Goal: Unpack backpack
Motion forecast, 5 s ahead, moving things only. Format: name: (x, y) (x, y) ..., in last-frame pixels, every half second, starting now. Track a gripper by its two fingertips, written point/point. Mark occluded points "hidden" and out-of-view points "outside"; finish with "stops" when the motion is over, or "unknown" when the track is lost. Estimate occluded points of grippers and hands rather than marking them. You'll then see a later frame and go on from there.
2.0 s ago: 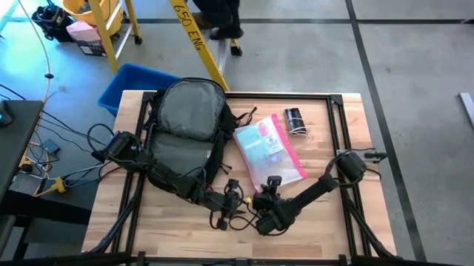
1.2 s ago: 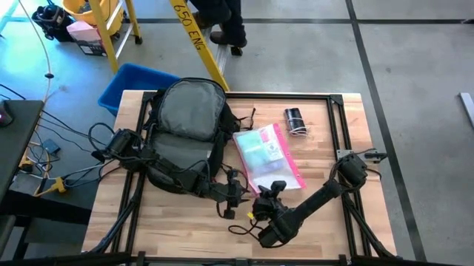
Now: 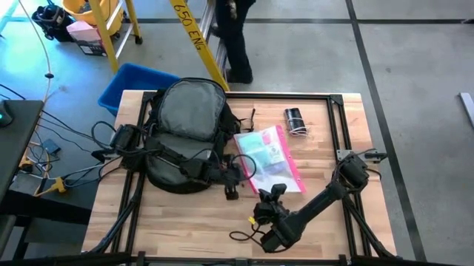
translucent pouch with pink trim: (269, 160) (274, 166) (279, 172) (284, 178) (285, 181) (285, 182) (286, 181) (284, 175) (270, 171) (263, 171) (263, 172)
turquoise calculator: (255, 151) (259, 163) (263, 174) (266, 183) (266, 183) (267, 183) (268, 183) (265, 181) (257, 182) (253, 181) (252, 178)
small pink sharpener: (267, 138) (267, 147) (268, 157) (268, 164) (268, 164) (268, 164) (270, 163) (264, 160) (247, 164) hidden hidden
yellow stepladder: (167, 30) (173, 30) (180, 31) (186, 31) (190, 32) (199, 33) (210, 34) (223, 35) (255, 33) (293, 31) (326, 30)
robot's left gripper: (245, 175)/(245, 175) (231, 156)/(231, 156) (228, 168)/(228, 168) (236, 182)/(236, 182) (240, 187)/(239, 190) (243, 181)/(242, 186) (245, 178)/(244, 182) (240, 176)/(240, 176) (244, 198)/(244, 198) (245, 199)/(244, 200) (240, 209)/(239, 214)
robot's right gripper: (260, 190)/(260, 190) (267, 212)/(267, 212) (284, 206)/(284, 206) (292, 185)/(292, 182) (292, 206)/(294, 192) (267, 234)/(269, 218) (274, 215)/(277, 203) (282, 208)/(285, 198) (283, 182)/(283, 182) (282, 180)/(283, 172) (268, 216)/(270, 205)

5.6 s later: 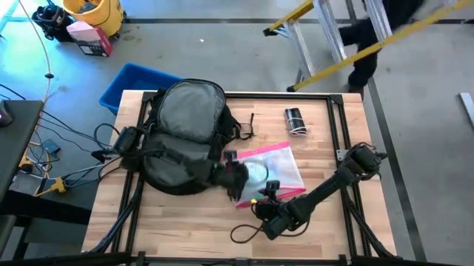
turquoise calculator: (252, 174) (253, 177) (254, 180) (264, 185) (265, 196) (277, 164) (281, 141) (279, 123) (277, 109) (276, 110) (274, 112)
yellow stepladder: (367, 30) (402, 57) (437, 85) (463, 185) hidden hidden hidden hidden hidden hidden hidden
robot's left gripper: (243, 166)/(244, 171) (244, 169)/(244, 172) (243, 178)/(243, 180) (240, 178)/(240, 178) (236, 164)/(236, 164) (232, 168)/(232, 168) (232, 177)/(232, 178) (230, 185)/(230, 186) (230, 181)/(230, 183) (229, 183)/(228, 185) (227, 186)/(227, 187)
robot's right gripper: (258, 202)/(259, 191) (257, 197)/(257, 187) (255, 186)/(257, 177) (257, 178)/(258, 175) (261, 194)/(261, 191) (269, 180)/(271, 177) (282, 133)/(285, 132) (275, 113)/(277, 112) (273, 112)/(278, 109) (281, 107)/(288, 102) (283, 110)/(291, 104)

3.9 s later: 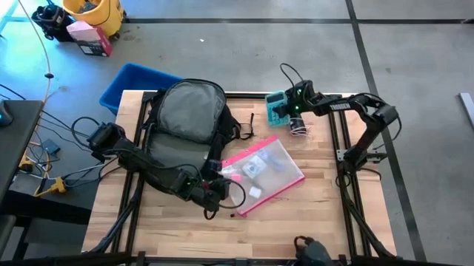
translucent pouch with pink trim: (262, 175) (262, 175) (262, 175) (262, 175) (262, 174) (260, 168) (260, 164) (260, 164) (261, 167) (261, 170) (262, 173)
robot's left gripper: (230, 180)/(230, 182) (229, 183)/(229, 185) (228, 185)/(228, 187) (227, 189)/(226, 190) (240, 200)/(239, 202) (225, 167)/(225, 168) (224, 168)/(224, 168) (225, 170)/(225, 171) (224, 171)/(225, 171) (223, 172)/(224, 172) (223, 180)/(223, 180)
robot's right gripper: (273, 111)/(276, 109) (280, 108)/(287, 104) (282, 111)/(290, 105) (262, 152)/(266, 139) (264, 224)/(263, 210) (256, 205)/(259, 193) (252, 193)/(257, 181) (249, 188)/(254, 175) (251, 188)/(254, 181) (257, 212)/(256, 204) (298, 124)/(305, 122)

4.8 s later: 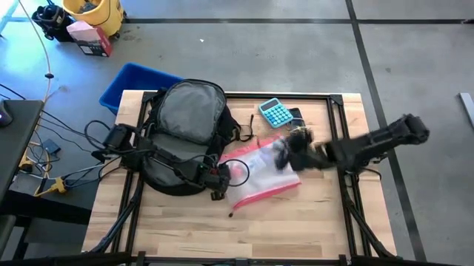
translucent pouch with pink trim: (261, 171) (263, 174) (264, 177) (265, 180) (265, 181) (265, 176) (262, 163) (259, 162) stops
robot's left gripper: (223, 177)/(223, 178) (224, 181)/(224, 181) (229, 180)/(229, 180) (230, 175)/(230, 176) (229, 178)/(229, 178) (228, 182)/(228, 182) (227, 184)/(227, 184) (223, 174)/(223, 174) (231, 172)/(231, 172) (227, 157)/(227, 157) (227, 160)/(227, 160)
robot's right gripper: (274, 145)/(279, 141) (302, 112)/(309, 110) (307, 111)/(317, 110) (274, 127)/(284, 119) (254, 228)/(255, 214) (252, 200)/(259, 189) (262, 181)/(269, 172) (245, 190)/(251, 179) (245, 189)/(251, 178) (248, 180)/(256, 170) (252, 175)/(259, 167)

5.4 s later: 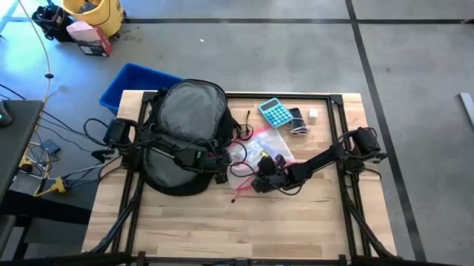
translucent pouch with pink trim: (259, 158) (259, 161) (258, 164) (258, 167) stops
robot's right gripper: (256, 171)/(259, 169) (263, 192)/(264, 191) (290, 188)/(290, 188) (317, 144)/(317, 144) (315, 141)/(315, 141) (316, 144)/(321, 143) (263, 189)/(267, 181) (245, 205)/(249, 196) (240, 195)/(248, 182) (243, 191)/(247, 186) (264, 209)/(266, 203)

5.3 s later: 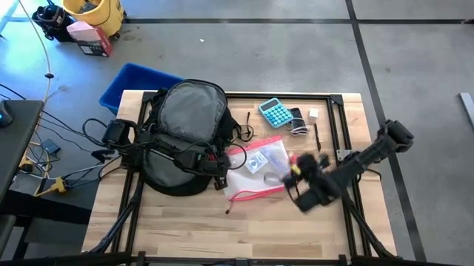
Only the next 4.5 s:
translucent pouch with pink trim: (259, 168) (259, 168) (259, 168) (259, 168) (260, 167) (260, 166) (259, 167) (259, 163) (258, 158) (258, 156)
small pink sharpener: (293, 159) (304, 150) (315, 141) (324, 134) stops
robot's left gripper: (224, 169)/(224, 169) (225, 170)/(225, 170) (225, 170)/(225, 170) (225, 170)/(225, 170) (223, 167)/(223, 167) (226, 171)/(226, 171) (230, 166)/(230, 166) (229, 158)/(229, 158) (228, 163)/(228, 163) (229, 164)/(229, 164)
robot's right gripper: (290, 161)/(296, 158) (323, 140)/(329, 139) (323, 132)/(332, 130) (297, 140)/(306, 135) (250, 221)/(254, 211) (249, 182)/(255, 176) (251, 186)/(257, 180) (254, 181)/(261, 174) (258, 167)/(269, 160) (270, 159)/(279, 153)

